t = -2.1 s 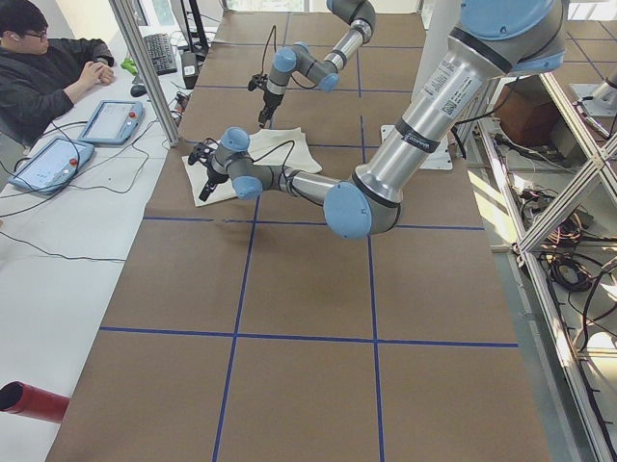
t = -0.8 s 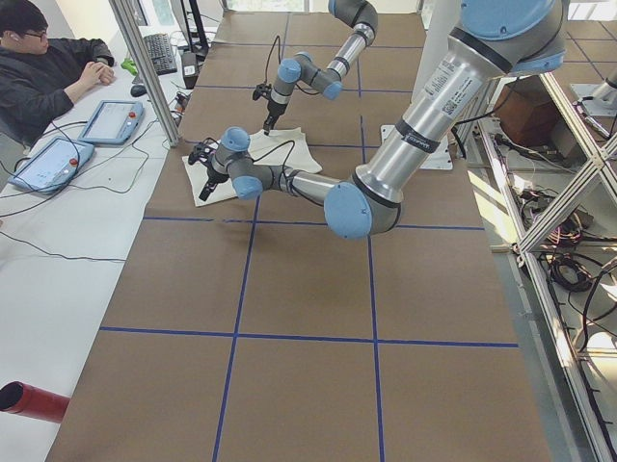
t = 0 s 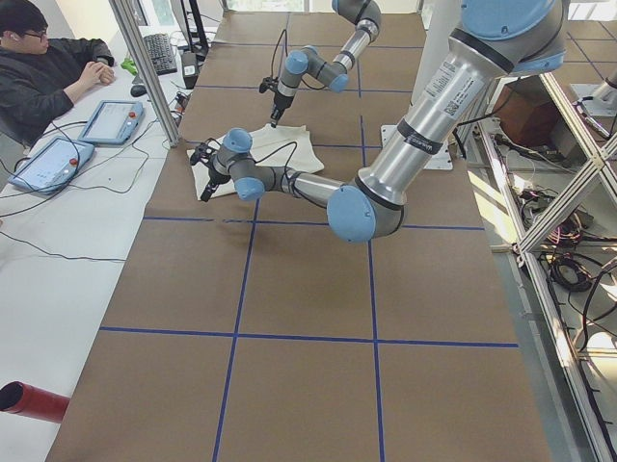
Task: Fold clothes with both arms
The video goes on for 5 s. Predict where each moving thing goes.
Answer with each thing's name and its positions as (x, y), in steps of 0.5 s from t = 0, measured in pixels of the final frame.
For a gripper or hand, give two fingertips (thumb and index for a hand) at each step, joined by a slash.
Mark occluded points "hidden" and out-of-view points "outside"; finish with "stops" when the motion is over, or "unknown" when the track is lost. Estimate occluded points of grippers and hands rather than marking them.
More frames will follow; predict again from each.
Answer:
cream-colored garment: (254, 159) (260, 154) (267, 149) (274, 144) (274, 143) (274, 143) (274, 143) (274, 143) (276, 142) stops
robot's right gripper: (274, 127)/(275, 126) (298, 116)/(298, 115) (305, 115)/(307, 110) (328, 120)/(325, 108) (334, 124)/(329, 116) (332, 124)/(328, 118) (330, 122)/(330, 122) (328, 120)/(328, 120) (332, 116)/(332, 116) (339, 116)/(340, 116) (338, 116)/(339, 115)

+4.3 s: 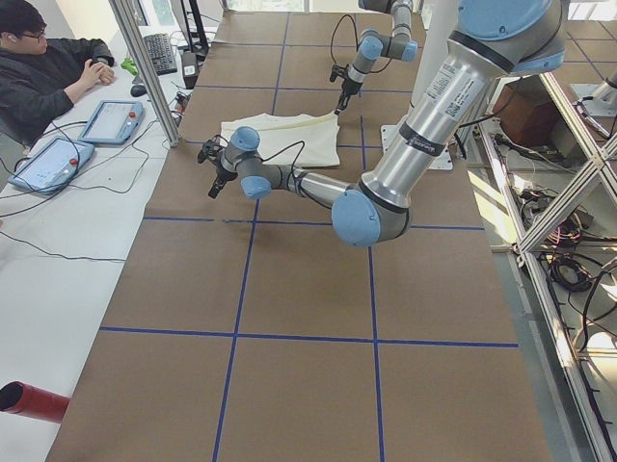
robot's left gripper: (212, 196)/(224, 178) (213, 196)/(225, 178) (214, 196)/(225, 178) (214, 195)/(226, 178) (215, 197)/(226, 180) (216, 198)/(227, 180) (216, 197)/(227, 180) (219, 195)/(230, 177) (227, 188)/(237, 170) (261, 170)/(265, 149) (301, 163)/(302, 141)
robot's right gripper: (336, 114)/(336, 114) (340, 116)/(340, 116) (336, 117)/(338, 111) (327, 120)/(326, 108) (327, 124)/(325, 110) (324, 120)/(322, 106) (318, 111)/(317, 96) (305, 105)/(304, 91) (289, 111)/(290, 98) (294, 103)/(298, 95) (298, 93)/(304, 88)

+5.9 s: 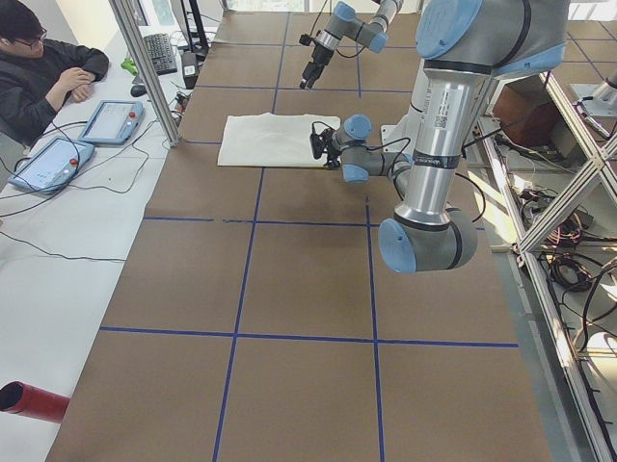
hand on the left: (84, 70)/(94, 77) (61, 63)/(66, 66) (37, 56)/(38, 54) (14, 49)/(9, 43) outside outside outside (33, 141)/(30, 150) stops
robot's left gripper: (326, 165)/(322, 146) (336, 165)/(332, 149) (339, 168)/(334, 154) (340, 169)/(335, 154) (339, 165)/(335, 153) (338, 165)/(335, 154) (337, 165)/(334, 155) (336, 162)/(335, 159) stops
robot's right gripper: (301, 89)/(308, 88) (302, 89)/(309, 89) (302, 90)/(309, 89) (302, 90)/(309, 90) (302, 90)/(309, 90) (302, 90)/(309, 90) (303, 90)/(310, 90) (306, 97)/(314, 96) (324, 113)/(334, 111) (333, 124)/(343, 121) (331, 129)/(341, 127)

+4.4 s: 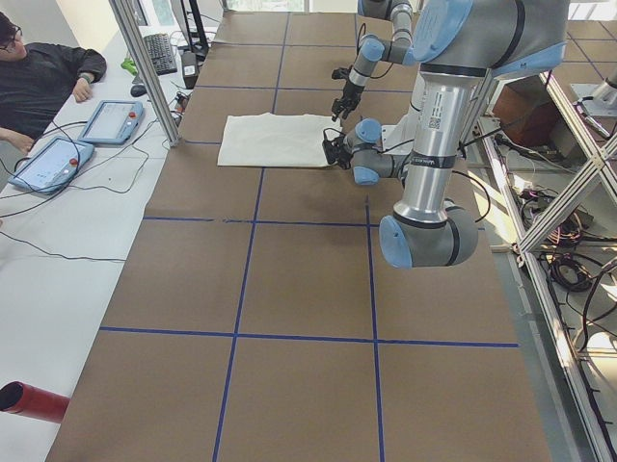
cream-colored garment: (280, 141) (280, 141) (280, 141) (280, 140) (280, 140) (280, 140) (285, 139) (295, 137) (299, 139) stops
hand on the right: (73, 93)/(78, 102) (73, 93)/(78, 102) (73, 93)/(78, 102) (69, 88)/(73, 96) (52, 68)/(51, 70) (35, 48)/(29, 44) (27, 38)/(19, 33) stops
robot's left gripper: (334, 160)/(334, 159) (334, 160)/(334, 159) (334, 160)/(334, 159) (335, 159)/(334, 159) (334, 159)/(334, 159) (335, 159)/(334, 158) (336, 147)/(336, 146) (349, 121)/(348, 121) (356, 119)/(355, 118) (327, 127)/(326, 126) (297, 134)/(297, 134)
robot's right gripper: (333, 122)/(343, 119) (331, 129)/(341, 127) (331, 130)/(341, 128) (330, 131)/(340, 129) (329, 131)/(338, 129) (332, 130)/(333, 130) (332, 127)/(332, 127) (350, 103)/(350, 103) (350, 95)/(351, 95) (322, 97)/(322, 97) (301, 109)/(302, 109)

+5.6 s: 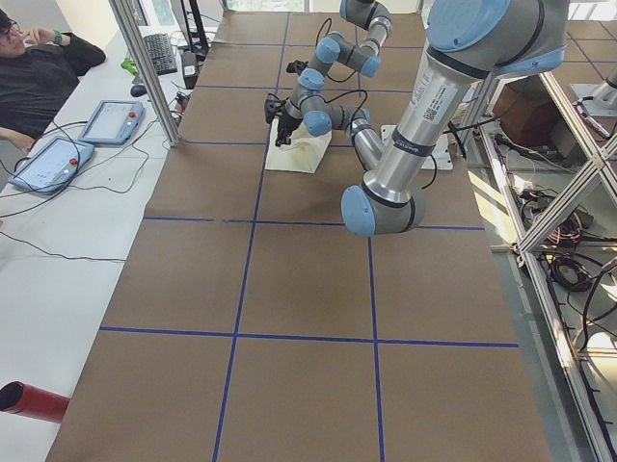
robot's left gripper: (277, 146)/(277, 145) (275, 147)/(275, 146) (275, 148)/(275, 147) (275, 153)/(275, 148) (280, 153)/(281, 135) stops
robot's right gripper: (291, 115)/(292, 115) (288, 116)/(289, 116) (285, 118)/(285, 118) (280, 120)/(285, 118) (282, 123)/(292, 115) (286, 134)/(294, 122) (277, 130)/(284, 117) (265, 124)/(273, 111) (271, 129)/(279, 119) (274, 130)/(280, 123) (275, 126)/(275, 126)

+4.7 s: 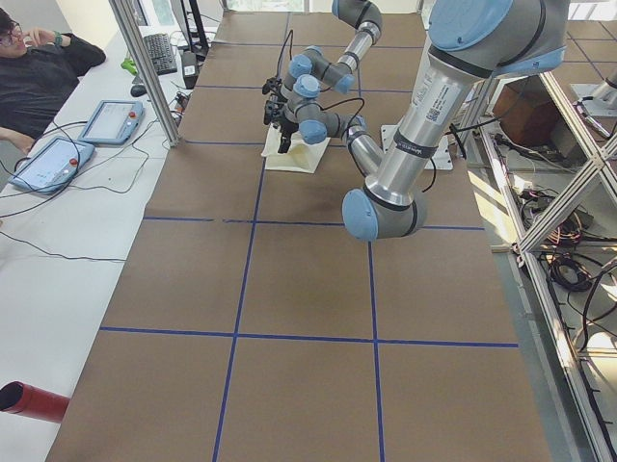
robot's left gripper: (280, 152)/(282, 133) (280, 151)/(282, 132) (281, 152)/(283, 133) (288, 156)/(291, 136) (302, 157)/(304, 137) (303, 155)/(305, 133) (303, 154)/(306, 135) (304, 156)/(304, 154) (307, 163)/(307, 162) (310, 161)/(310, 154) (317, 152)/(318, 130)
robot's right gripper: (275, 129)/(278, 125) (274, 125)/(274, 124) (269, 120)/(269, 120) (263, 118)/(269, 111) (258, 110)/(267, 100) stops

